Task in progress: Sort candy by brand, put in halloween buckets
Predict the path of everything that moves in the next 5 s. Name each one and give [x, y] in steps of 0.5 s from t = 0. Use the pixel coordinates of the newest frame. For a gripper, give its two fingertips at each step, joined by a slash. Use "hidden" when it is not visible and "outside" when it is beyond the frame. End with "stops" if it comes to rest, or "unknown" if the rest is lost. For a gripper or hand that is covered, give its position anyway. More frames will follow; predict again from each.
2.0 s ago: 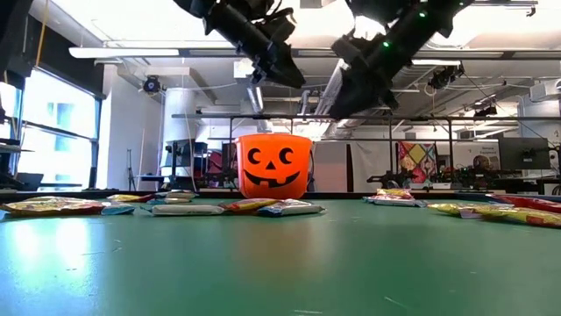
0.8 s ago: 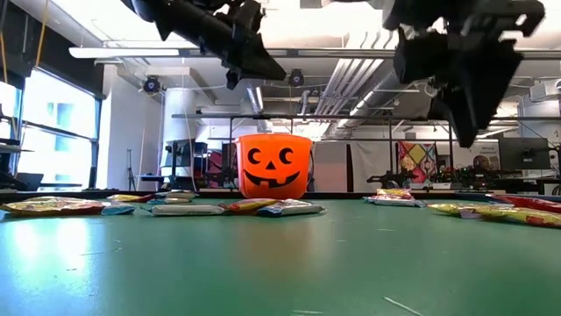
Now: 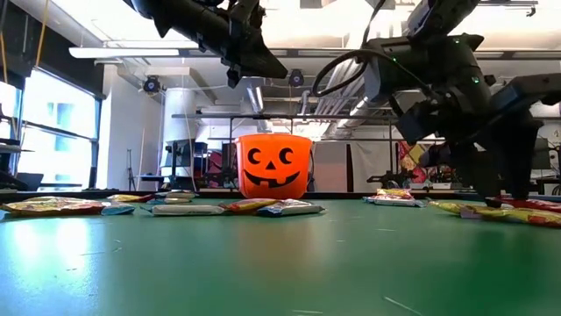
red candy packet: [529, 205] [523, 201] [387, 154] [328, 124] [286, 111] hidden hidden hidden hidden hidden hidden
robot's left gripper: [286, 75]/[286, 74] [286, 75]/[286, 75] [282, 77]/[282, 77] [254, 54]/[254, 54] [244, 59]/[244, 59] [241, 65]/[241, 65] [233, 80]/[233, 80] [200, 115]/[200, 115] [164, 157]/[168, 157] [144, 183]/[153, 186] [141, 199]/[149, 203]
robot's right gripper: [522, 204]/[502, 210] [489, 192]/[489, 192] [377, 123]/[377, 123] [298, 82]/[298, 82] [289, 94]/[289, 94] [290, 121]/[291, 121] [291, 112]/[297, 118] [339, 99]/[341, 100] [357, 113]/[363, 116] stops

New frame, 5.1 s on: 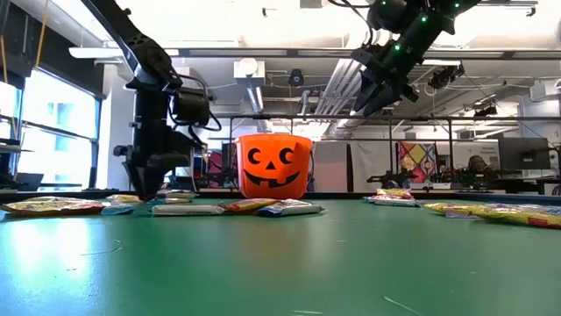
red candy packet: [145, 198] [145, 198] [145, 198] [145, 198] [145, 198] [155, 187] [181, 158] [206, 128] [240, 119] [280, 123] hidden
robot's left gripper: [142, 200]/[148, 203] [146, 198]/[146, 198] [155, 175]/[155, 175] [154, 176]/[152, 181] [139, 191]/[136, 199] [151, 196]/[147, 203] [153, 195]/[153, 196] [185, 142]/[185, 142] [245, 104]/[245, 104] [272, 124]/[272, 124] [273, 149]/[274, 149]

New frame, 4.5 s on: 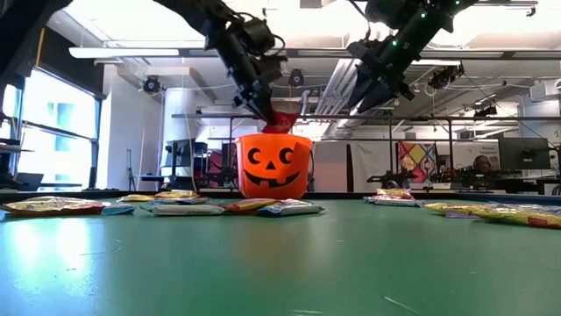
red candy packet: [394, 195] [394, 195] [394, 195] [394, 195] [394, 195] [394, 195] [394, 195] [389, 195] [382, 196] [366, 182] [329, 149]
robot's left gripper: [272, 124]/[272, 124] [273, 149]/[274, 149] [275, 135]/[280, 133] [266, 86]/[266, 86] [239, 77]/[239, 77] [228, 73]/[229, 73] [228, 74]/[229, 73] [228, 74]/[228, 74] [228, 75]/[228, 74] [228, 75]/[228, 75] [225, 79]/[225, 78]
robot's right gripper: [350, 107]/[358, 112] [350, 107]/[358, 112] [361, 116]/[373, 122] [376, 136]/[395, 143] [395, 182]/[419, 191] [393, 187]/[418, 197] [396, 182]/[419, 192] [379, 191]/[399, 205] [383, 196]/[396, 204] [391, 196]/[391, 196] [361, 119]/[361, 119]

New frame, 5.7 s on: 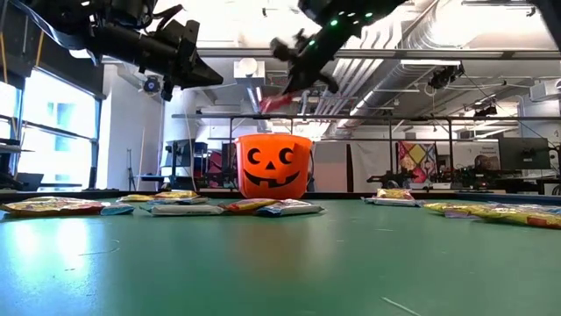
robot's left gripper: [223, 81]/[223, 80] [223, 81]/[223, 81] [223, 81]/[224, 80] [223, 81]/[223, 81] [223, 81]/[224, 81] [224, 83]/[225, 83] [224, 84]/[224, 84] [220, 96]/[220, 96] [221, 95]/[221, 95] [219, 98]/[220, 98] [219, 100]/[219, 100]
robot's right gripper: [283, 95]/[283, 95] [277, 138]/[277, 138] [285, 149]/[285, 149] [273, 133]/[279, 135] [264, 105]/[266, 105] [280, 93]/[280, 93] [340, 82]/[340, 82] [360, 151]/[364, 153] [359, 194]/[371, 194] [367, 204]/[374, 203] [366, 195]/[367, 195]

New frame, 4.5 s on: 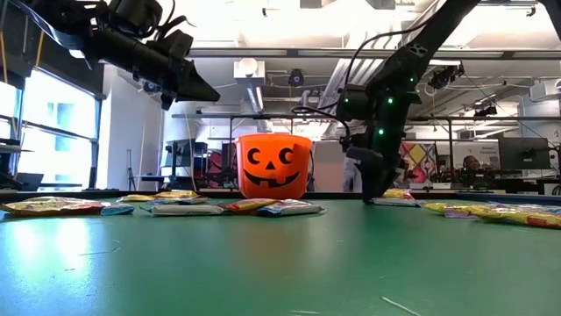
light blue candy packet: [376, 200] [373, 199] [372, 200] [372, 200] [372, 200] [372, 200] [372, 200] [368, 190] [392, 131] [423, 61] hidden
robot's right gripper: [367, 204]/[374, 203] [366, 195]/[367, 195] [365, 180]/[365, 180] [369, 181]/[373, 183] [372, 194]/[378, 194] [368, 207]/[377, 204] [371, 207]/[373, 207] [362, 194]/[365, 193] [365, 153]/[368, 154] [395, 73]/[400, 78] outside

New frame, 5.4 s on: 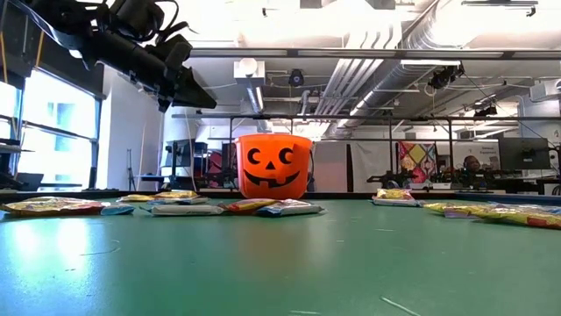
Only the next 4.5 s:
robot's left gripper: [216, 106]/[216, 105] [216, 106]/[216, 106] [215, 108]/[215, 108] [215, 108]/[215, 108] [215, 108]/[215, 108] [215, 108]/[215, 108] [194, 136]/[194, 136] [164, 168]/[173, 165] [146, 197]/[166, 198] [157, 200]/[177, 198]
robot's right gripper: outside outside outside outside outside outside [435, 64]/[435, 64] [374, 123]/[374, 123] [366, 123]/[366, 123] [363, 122]/[363, 122]

